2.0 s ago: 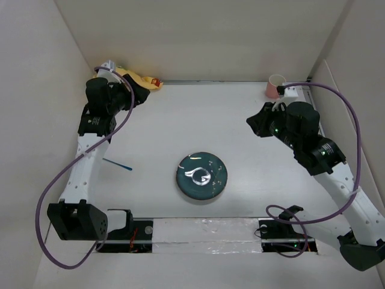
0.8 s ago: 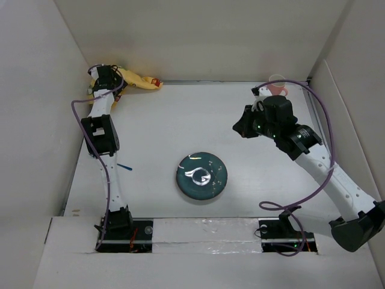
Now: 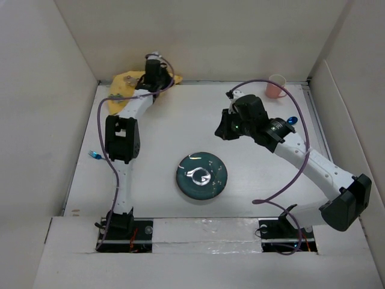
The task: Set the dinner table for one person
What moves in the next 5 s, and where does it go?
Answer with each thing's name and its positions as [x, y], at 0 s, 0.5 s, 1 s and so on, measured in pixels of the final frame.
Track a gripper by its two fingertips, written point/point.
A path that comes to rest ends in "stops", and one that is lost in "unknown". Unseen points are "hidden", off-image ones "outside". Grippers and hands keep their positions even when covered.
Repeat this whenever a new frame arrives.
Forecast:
yellow car-print placemat: [136, 88] [189, 103] [189, 103] [189, 103] [191, 103] [197, 103] [197, 106] [196, 108] [194, 105] [193, 102] [198, 94]
robot's left gripper: [172, 80]/[174, 80] [198, 110]/[212, 111] [143, 120]/[154, 112] [151, 119]/[162, 111] [155, 114]/[157, 113] [160, 85]/[180, 83] [136, 138]/[148, 133] [136, 127]/[145, 121] [138, 120]/[139, 120] [132, 87]/[133, 86] [122, 61]/[123, 59]
robot's right gripper: [216, 132]/[216, 132] [231, 118]/[237, 119] [230, 126]/[237, 129] [230, 123]/[237, 125] [229, 126]/[229, 126] [236, 116]/[236, 116] [245, 128]/[245, 128] [243, 129]/[243, 129] [242, 130]/[242, 130] [247, 103]/[247, 103] [277, 60]/[277, 60]

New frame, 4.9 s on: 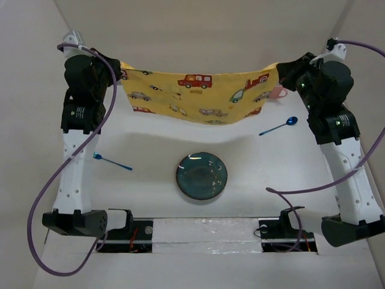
yellow car-print placemat: [199, 96] [196, 80] [197, 90] [197, 111] [199, 122] [199, 127] [199, 130] stops
robot's left gripper: [118, 61]/[120, 60] [133, 53]/[134, 52] [133, 94]/[134, 93] [143, 139]/[145, 138] [142, 147]/[143, 146] [141, 155]/[143, 154] [140, 156]/[142, 155] [134, 148]/[140, 144] [152, 120]/[153, 120] [172, 120]/[179, 121] [146, 102]/[158, 100]
robot's right gripper: [278, 63]/[278, 63] [262, 54]/[262, 54] [258, 89]/[258, 89] [253, 132]/[253, 132] [257, 148]/[257, 148] [258, 153]/[258, 153] [259, 158]/[259, 158] [258, 146]/[265, 150] [226, 177]/[235, 179] [218, 177]/[221, 179] [223, 170]/[223, 170]

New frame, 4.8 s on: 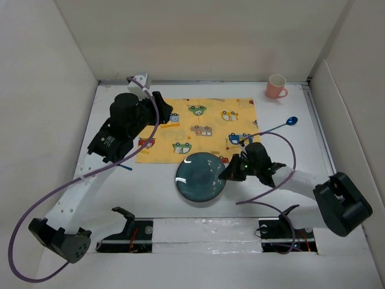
dark teal plate: [201, 177] [200, 158] [199, 139] [199, 127] stops
pink mug: [276, 87] [276, 87] [276, 87] [276, 87] hidden hidden [276, 87] [277, 88] [274, 88] [255, 90] [242, 97]
robot's left gripper: [161, 106]/[171, 107] [139, 109]/[159, 108] [145, 107]/[166, 111] [155, 110]/[174, 114] [163, 117]/[175, 119] [173, 120]/[175, 120] [182, 128]/[191, 130] [188, 122]/[200, 124] [188, 121]/[200, 122] [179, 110]/[195, 111] [179, 115]/[195, 117]
robot's right gripper: [219, 177]/[219, 177] [218, 131]/[218, 131] [213, 127]/[213, 127] [214, 129]/[215, 129] [217, 131]/[224, 135] [243, 115]/[243, 115] [286, 74]/[287, 74] [283, 85]/[290, 90] [286, 88]/[286, 88] [258, 81]/[258, 81] [252, 95]/[252, 95]

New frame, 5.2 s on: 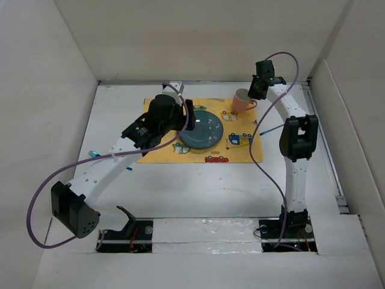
blue spoon: [280, 126] [280, 126] [280, 126] [280, 126] [280, 127] [277, 125] [254, 124] [231, 135] stops
robot's left gripper: [179, 116]/[195, 118] [181, 116]/[193, 117] [181, 121]/[186, 121] [180, 120]/[185, 121] [178, 119]/[183, 120] [174, 117]/[180, 118] [167, 115]/[179, 115] [147, 119]/[152, 117] [135, 136]/[143, 131] [137, 135]/[139, 134] [105, 157]/[110, 149]
robot's right gripper: [252, 97]/[252, 97] [269, 89]/[269, 89] [279, 122]/[283, 125] [280, 122]/[284, 125] [282, 126]/[284, 127] [289, 126]/[289, 126] [247, 123]/[247, 123] [231, 132]/[231, 132] [231, 131]/[234, 131] [234, 110]/[234, 110] [231, 150]/[231, 150]

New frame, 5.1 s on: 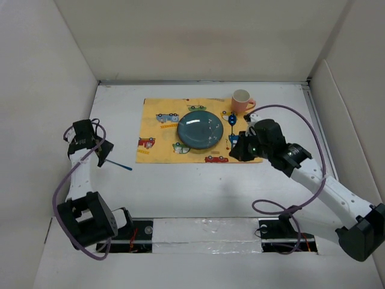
blue fork: [110, 161] [110, 161] [109, 162] [114, 159] [135, 144] [156, 129] [162, 130] [165, 131] stops
robot's left gripper: [104, 160]/[110, 150] [102, 167]/[107, 158] [104, 165]/[109, 158] [103, 163]/[104, 161] [141, 113]/[143, 112] [155, 122]/[157, 122] [163, 123]/[164, 124] [166, 126]/[167, 127] [160, 126]/[170, 128] [135, 81]/[156, 74] unknown
robot's right gripper: [229, 154]/[229, 154] [220, 163]/[220, 163] [218, 162]/[218, 162] [221, 159]/[221, 159] [227, 154]/[227, 154] [241, 148]/[241, 148] [246, 148]/[247, 148] [246, 148]/[247, 148] [247, 148]/[248, 148] [252, 103]/[254, 103] unknown

